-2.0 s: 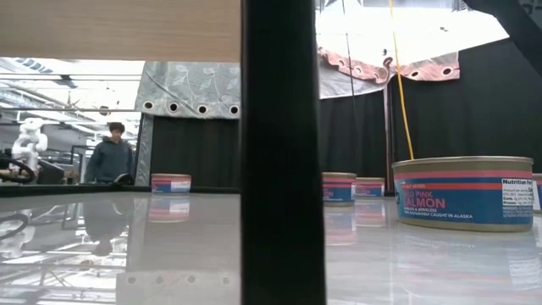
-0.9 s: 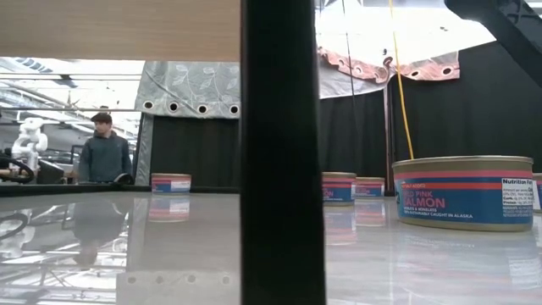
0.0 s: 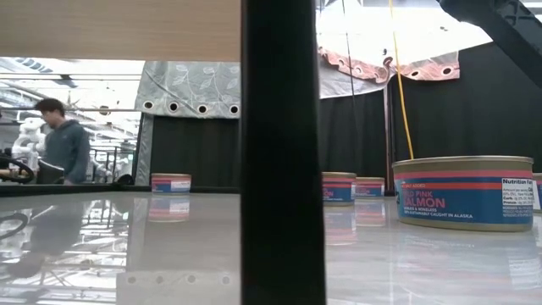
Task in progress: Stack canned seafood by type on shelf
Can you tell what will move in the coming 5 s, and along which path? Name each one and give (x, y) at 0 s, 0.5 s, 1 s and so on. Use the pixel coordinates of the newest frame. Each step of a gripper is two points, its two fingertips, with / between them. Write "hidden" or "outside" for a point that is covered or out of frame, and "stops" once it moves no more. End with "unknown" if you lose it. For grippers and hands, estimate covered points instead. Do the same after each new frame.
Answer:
right gripper: outside outside outside outside outside outside outside (301, 40)/(317, 53) (298, 114)/(321, 125) (293, 158)/(320, 168) (292, 163)/(319, 172)

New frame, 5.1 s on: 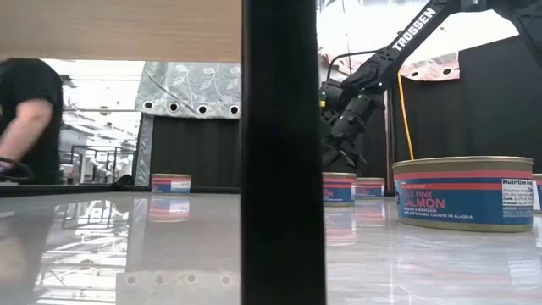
blue and pink salmon can: hidden hidden (312, 176) (312, 176) (314, 176) (318, 176) (326, 168) (335, 117) (329, 11) hidden hidden
right gripper: (291, 164)/(318, 173) (298, 164)/(327, 173) (324, 147)/(360, 158) (311, 136)/(348, 152) (303, 137)/(340, 153) (301, 159)/(338, 168) (307, 162)/(337, 166) (317, 108)/(338, 111) (314, 3)/(343, 8) outside outside

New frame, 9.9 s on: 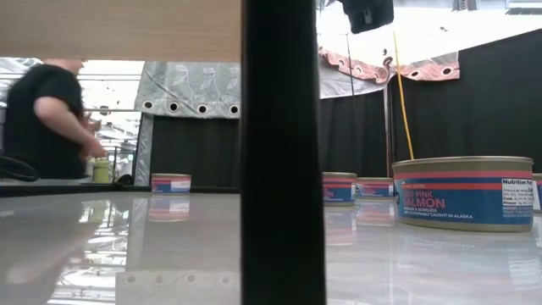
blue and pink salmon can: hidden hidden hidden hidden hidden hidden hidden (191, 69) (222, 174) hidden hidden
right gripper: outside outside outside outside outside outside outside outside (261, 95)/(292, 113) (261, 116)/(292, 132) (272, 131)/(305, 146)

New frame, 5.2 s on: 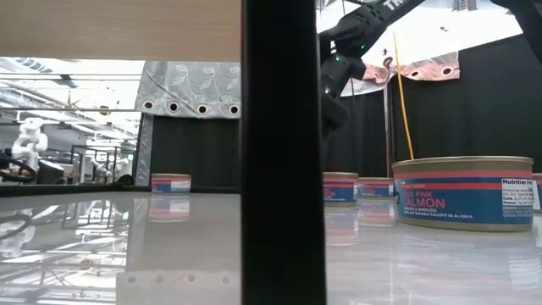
right gripper: (275, 136)/(310, 150) (275, 93)/(306, 107) (275, 51)/(301, 64) outside outside outside outside outside outside outside outside

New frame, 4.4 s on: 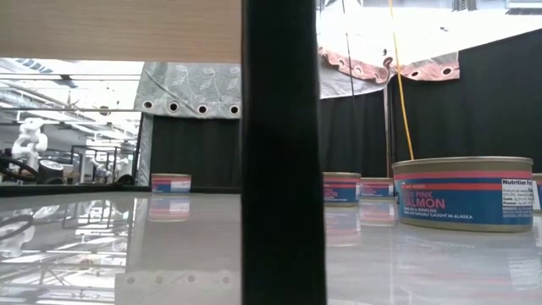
left gripper: outside outside outside outside outside outside outside outside outside (158, 138)/(164, 138) (161, 154)/(167, 154)

